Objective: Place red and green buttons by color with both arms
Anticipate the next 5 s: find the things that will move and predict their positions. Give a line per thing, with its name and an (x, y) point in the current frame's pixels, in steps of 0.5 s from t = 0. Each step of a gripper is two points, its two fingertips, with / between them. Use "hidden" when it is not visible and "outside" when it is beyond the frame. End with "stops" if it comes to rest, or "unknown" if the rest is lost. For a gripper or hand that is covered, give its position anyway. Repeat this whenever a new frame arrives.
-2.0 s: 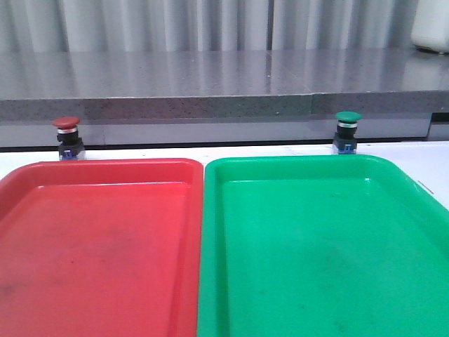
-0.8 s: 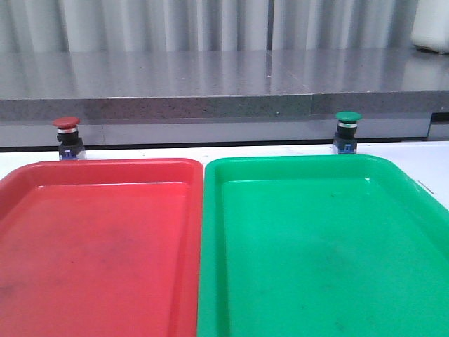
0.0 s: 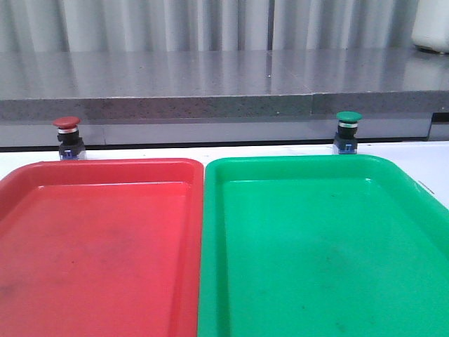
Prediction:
red push button: (69, 140) (69, 140) (69, 140) (69, 140) (69, 140) (69, 140) (69, 140) (61, 130) (27, 88) (27, 142) (65, 190)
left gripper: outside outside outside outside (0, 39)/(17, 38) (22, 118)/(80, 116) (47, 134)/(90, 131) (48, 118)/(76, 115) (14, 66)/(44, 65) (1, 116)/(50, 116) (42, 169)/(85, 169)

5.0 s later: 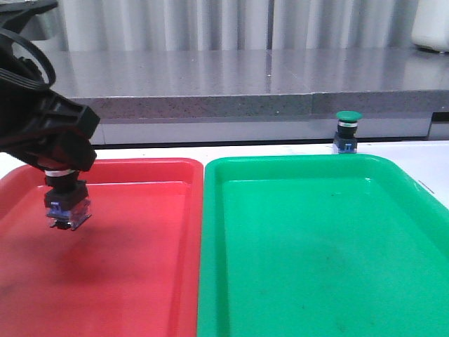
red push button: (66, 192) (70, 206) stops
left gripper: (44, 171)/(86, 171) (50, 188)/(92, 188) (39, 187)/(98, 189) (0, 93)/(63, 91) outside outside outside outside outside outside outside

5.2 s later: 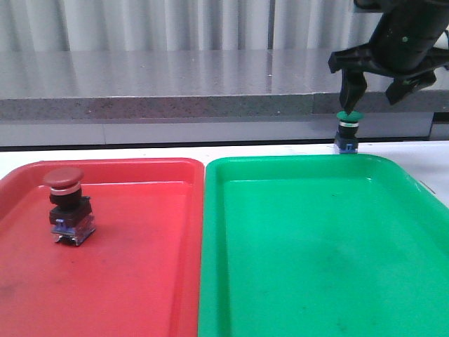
green push button: (347, 133) (347, 133) (349, 133) (361, 86) (365, 94) (364, 141) (361, 179) (352, 189) (343, 205) (342, 211) (342, 211)
right gripper: (347, 114)/(391, 105) (330, 139)/(370, 133) (338, 138)/(361, 133) (346, 92)/(370, 86) (350, 101)/(376, 92) (350, 149)/(379, 136) (348, 188)/(381, 172) (339, 200)/(371, 185) (330, 217)/(360, 203) (331, 208)/(366, 192) (333, 191)/(373, 173)

